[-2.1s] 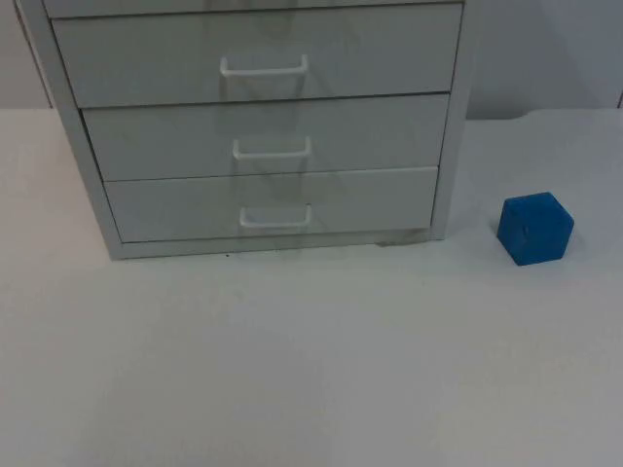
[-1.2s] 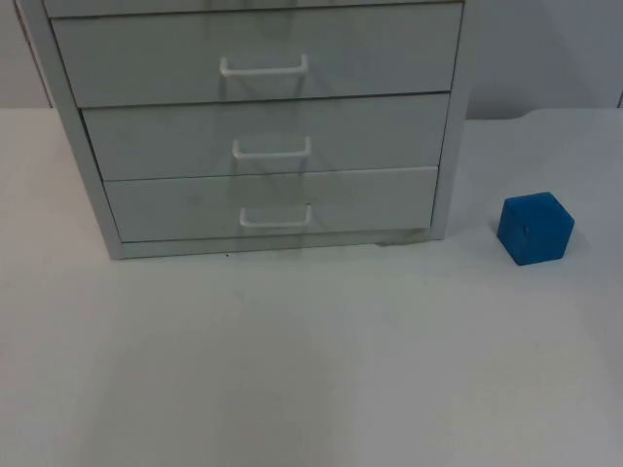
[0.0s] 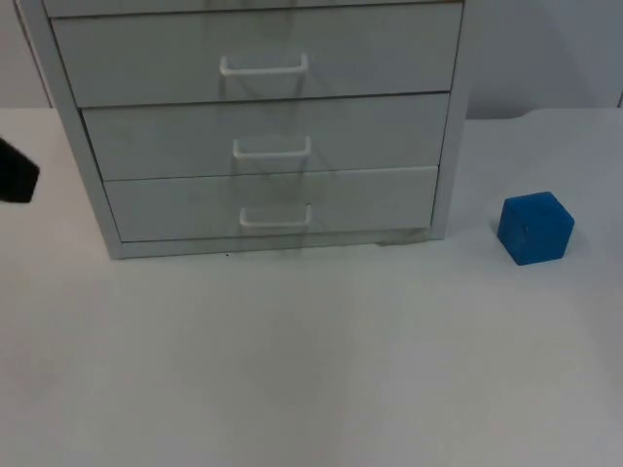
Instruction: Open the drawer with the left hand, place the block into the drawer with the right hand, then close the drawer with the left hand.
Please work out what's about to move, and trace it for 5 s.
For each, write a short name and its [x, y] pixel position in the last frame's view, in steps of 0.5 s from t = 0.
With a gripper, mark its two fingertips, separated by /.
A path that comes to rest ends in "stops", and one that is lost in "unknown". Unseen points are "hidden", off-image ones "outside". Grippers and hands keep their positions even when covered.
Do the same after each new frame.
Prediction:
gray drawer with white handle: [273, 204] [273, 204] [273, 204] [273, 204] [273, 204] [273, 204] [273, 204] [276, 236] [280, 276] [280, 284] [277, 276]
robot's left gripper: outside/[11, 188] [215, 141]/[246, 162] [299, 242]/[309, 280] [300, 225]/[300, 262] [271, 221]/[274, 255] [278, 226]/[281, 259] [276, 237]/[276, 242] [281, 297]/[281, 301] [290, 393]/[291, 398] [295, 398]/[295, 412] [296, 315]/[304, 410]

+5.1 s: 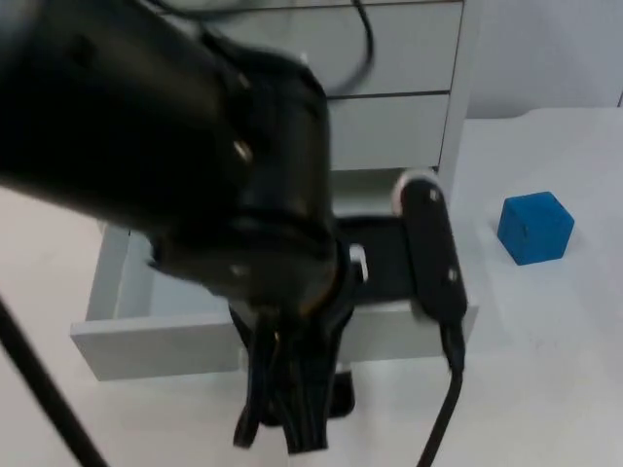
blue block: [535, 228] [535, 228] [535, 228] [535, 228] [535, 228] [535, 228] [535, 228] [535, 228] [534, 228] [561, 211] [611, 181]
robot's left gripper: [297, 293]/[308, 389] [286, 245]/[313, 347] [45, 110]/[124, 157] outside outside outside outside outside outside outside outside
robot's right gripper: outside outside outside outside outside outside outside [523, 219]/[602, 205] [499, 239]/[564, 226] [527, 228]/[567, 220] [620, 175]/outside

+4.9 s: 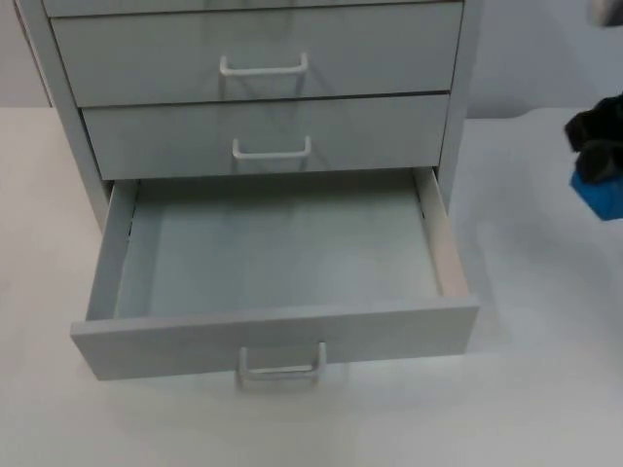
blue block: [613, 179] [601, 189] [465, 194] [375, 228] [355, 267] stops
robot's right gripper: [595, 174]/outside [615, 179]/outside [442, 179]/[496, 170] [337, 220]/[386, 210] [325, 273]/[371, 266] [323, 271]/[382, 263] [303, 162]/[373, 157] [390, 244]/[465, 229] [465, 199]/[542, 184] outside outside

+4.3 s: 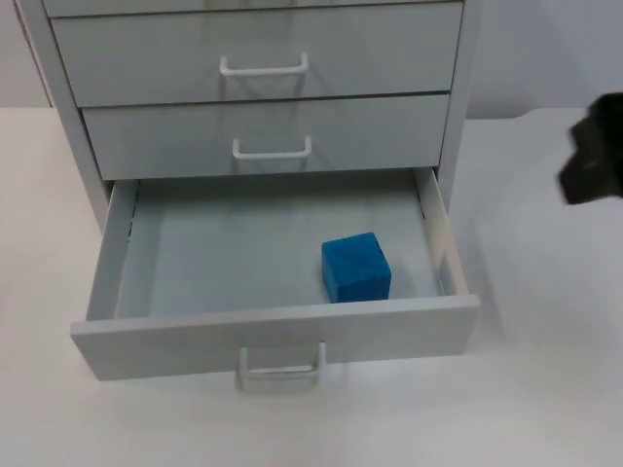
gray drawer with white handle: [276, 274] [276, 274] [276, 274] [276, 274] [276, 274] [276, 274] [276, 274] [276, 274] [274, 266] [273, 222] [273, 213]
blue block: [356, 269] [356, 269] [356, 269] [356, 269] [356, 269] hidden [356, 269] [356, 269] [351, 255] [347, 187] hidden
robot's left gripper: outside outside outside [36, 140]/[36, 140] [200, 355]/[200, 355] [260, 348]/[260, 348] [290, 355]/[291, 356] [283, 338]/[283, 338] [278, 319]/[278, 319] [218, 235]/[218, 235] [193, 214]/[193, 214]
robot's right gripper: [595, 181]/outside outside outside outside outside outside outside outside outside outside outside

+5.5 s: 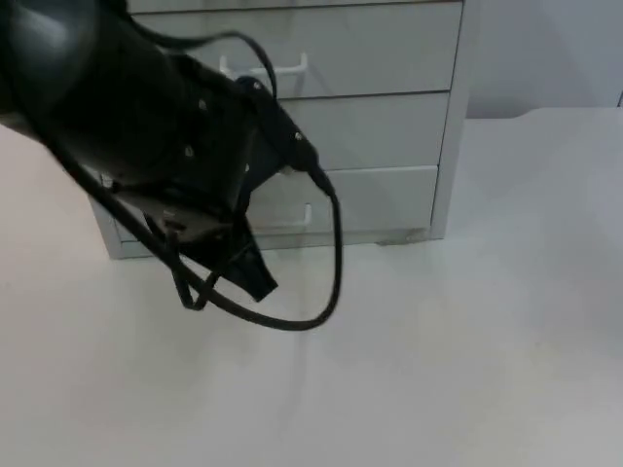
robot's left gripper: [198, 229]/[198, 229] [160, 211]/[160, 211] [83, 75]/[84, 75] outside outside outside outside outside outside outside outside

